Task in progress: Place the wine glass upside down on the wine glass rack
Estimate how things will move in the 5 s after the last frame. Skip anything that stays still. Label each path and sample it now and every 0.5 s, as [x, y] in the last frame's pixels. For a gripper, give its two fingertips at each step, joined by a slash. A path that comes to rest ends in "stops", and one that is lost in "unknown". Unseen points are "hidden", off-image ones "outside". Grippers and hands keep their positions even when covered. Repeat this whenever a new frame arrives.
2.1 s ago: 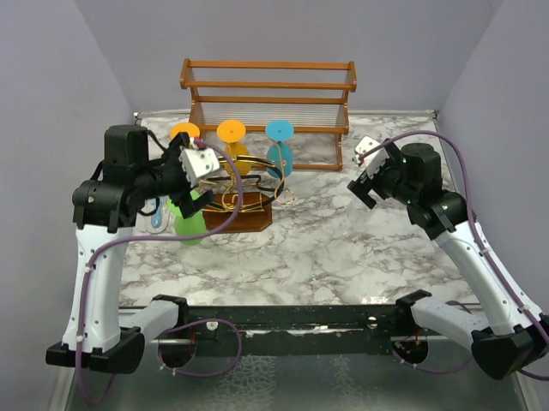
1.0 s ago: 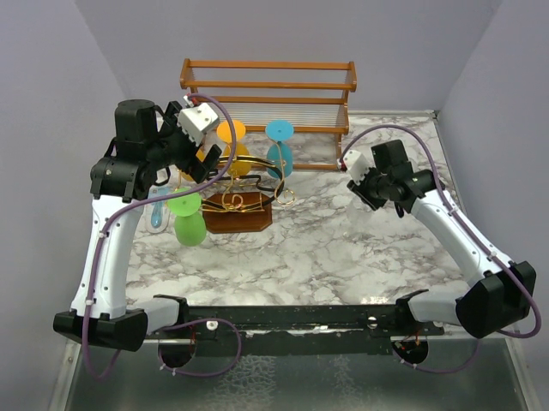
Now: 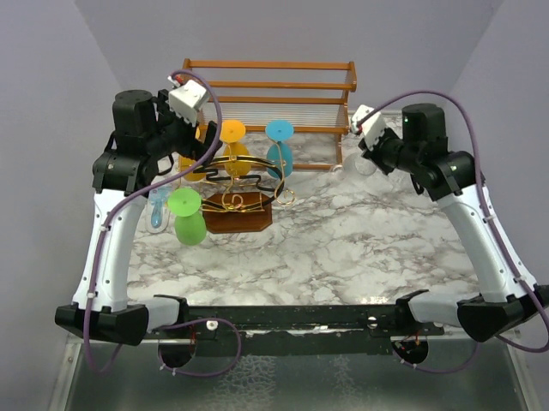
clear wine glass: [357, 168] [346, 148] [333, 134] [321, 121] [319, 122] [313, 126] [301, 126] [293, 142] [287, 182] [268, 218] [259, 228]
robot's left gripper: [192, 121]/[222, 142] [226, 94]/[247, 100] [263, 114]/[273, 115] [271, 125]/[275, 125] [275, 127]/[277, 127] [275, 128]/[275, 128] [260, 122]/[260, 122] [239, 108]/[240, 109] [256, 143]/[256, 144] [251, 187]/[251, 189] [252, 187]/[252, 189]
robot's right gripper: [365, 153]/[367, 151] [353, 106]/[355, 104] [341, 102]/[343, 101] [338, 104]/[340, 102] [336, 107]/[338, 105] [335, 115]/[341, 107] [339, 129]/[362, 95] [350, 127]/[381, 94] [350, 122]/[383, 98] [348, 126]/[380, 101] [345, 130]/[375, 104]

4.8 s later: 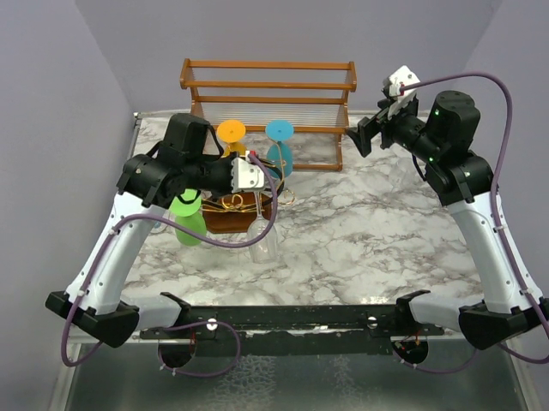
clear wine glass: [261, 231] [256, 224] [249, 219] [240, 218] [234, 221] [227, 225] [229, 231] [236, 228] [237, 231] [238, 225] [239, 224]
robot's left gripper: [254, 186]/[254, 187] [249, 183]/[249, 184] [244, 178]/[244, 180] [237, 176]/[237, 178] [232, 181]/[232, 182] [227, 186]/[227, 188] [231, 189]/[230, 190] [237, 187]/[237, 188] [239, 192]/[239, 193] [238, 197]/[237, 203] [238, 197]/[236, 208]

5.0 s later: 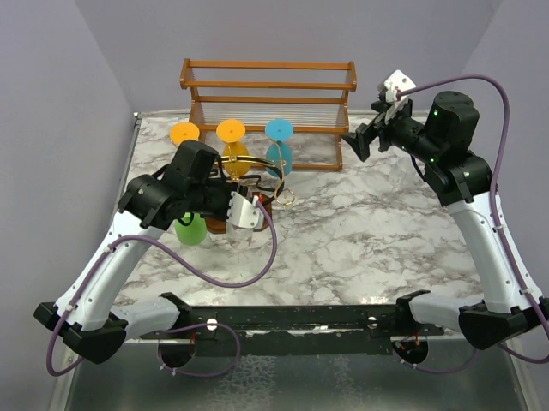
clear wine glass: [239, 224] [239, 223] [239, 222] [239, 220] [240, 218] [240, 214] [240, 214] [240, 213] [239, 218] stops
clear wine glass: [402, 176] [402, 176] [402, 176] [402, 176] [402, 176] [402, 176] [403, 175] [413, 134] [386, 108] [360, 98] [350, 102]
robot's left gripper: [238, 196]/[236, 208] [239, 194]/[236, 210] [237, 199]/[231, 222] [236, 169]/[241, 209] [228, 149]/[243, 188] [227, 148]/[242, 187] [228, 145]/[243, 184] [221, 124]/[246, 157] [226, 107]/[259, 132] [255, 104]/[282, 116] [280, 117]/[293, 118]
robot's right gripper: [343, 133]/[371, 105] [347, 133]/[376, 105] [355, 138]/[387, 113] [412, 149]/[449, 138] [418, 152]/[443, 146] [413, 164]/[424, 160] [413, 165]/[415, 165] [428, 127]/[430, 126] [406, 94]/[408, 93] [382, 79]/[384, 77] [372, 89]/[373, 87]

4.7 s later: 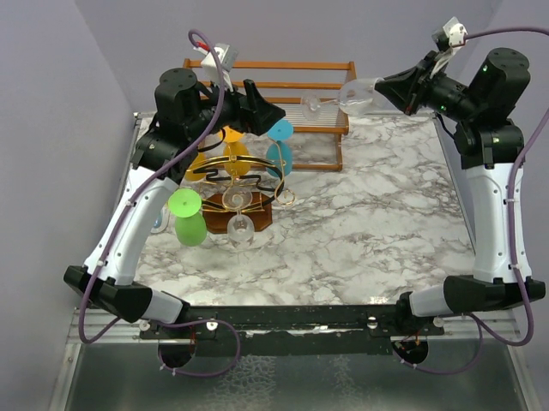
clear wine glass: [352, 98] [349, 104] [347, 111] [347, 114] [341, 121] [333, 135] [324, 153] [321, 180] [323, 210] [309, 216] [295, 215]
robot's left gripper: [263, 104]/[285, 111] [285, 119]/[295, 119] [291, 118]/[296, 118] [297, 122]/[299, 122] [297, 125]/[297, 125] [284, 117]/[284, 117] [272, 115]/[273, 116] [288, 147]/[289, 148] [309, 172]/[310, 173] [305, 176]/[305, 177] [294, 176]/[294, 177]
robot's right gripper: [375, 83]/[377, 82] [371, 89]/[373, 88] [367, 95]/[369, 93] [364, 98]/[366, 97] [361, 106]/[363, 103] [357, 121]/[365, 104] [371, 116]/[397, 90] [372, 133]/[403, 118] [372, 152]/[402, 138] [369, 153]/[398, 139] [368, 154]/[396, 140]

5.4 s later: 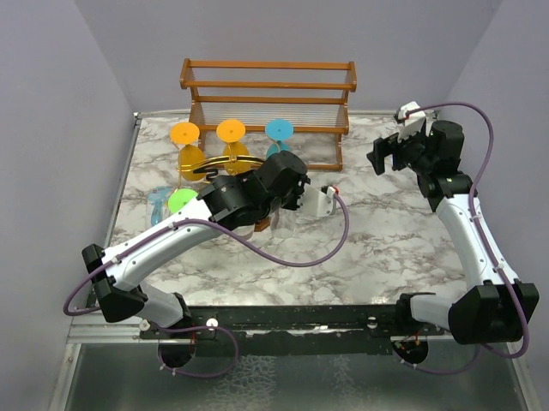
clear wine glass: [284, 217] [279, 223] [278, 227] [279, 228] [280, 229] [285, 229] [285, 228] [286, 222] [286, 220] stops
robot's left gripper: [283, 177]/[283, 178] [282, 185]/[281, 186] [282, 189]/[282, 190] [284, 191]/[284, 192] [286, 192]/[286, 193] [291, 190]/[291, 191] [291, 192]/[291, 195] [291, 193]/[290, 199] [296, 194]/[294, 203] [297, 195]/[296, 205] [296, 187]/[294, 211]

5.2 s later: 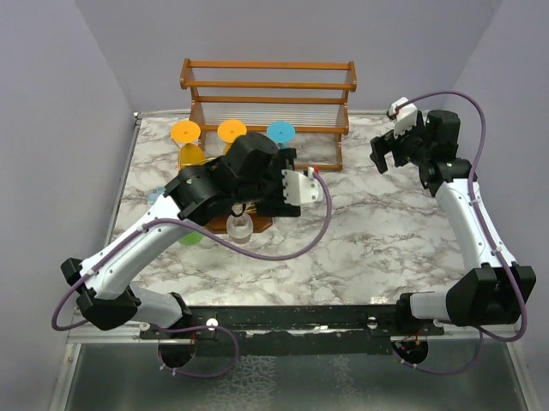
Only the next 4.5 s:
robot's left gripper: [283, 164]/[285, 199] [187, 114]/[222, 135] [121, 120]/[166, 123] [113, 138]/[158, 138] [119, 144]/[163, 144] [125, 147]/[168, 149] [126, 147]/[168, 149] [130, 146]/[171, 148] stops
robot's right gripper: [371, 155]/[399, 138] [380, 148]/[411, 132] [390, 128]/[426, 115] [405, 129]/[446, 117] [400, 149]/[440, 137] [399, 153]/[438, 141] [397, 157]/[435, 145] [394, 158]/[431, 146] stops

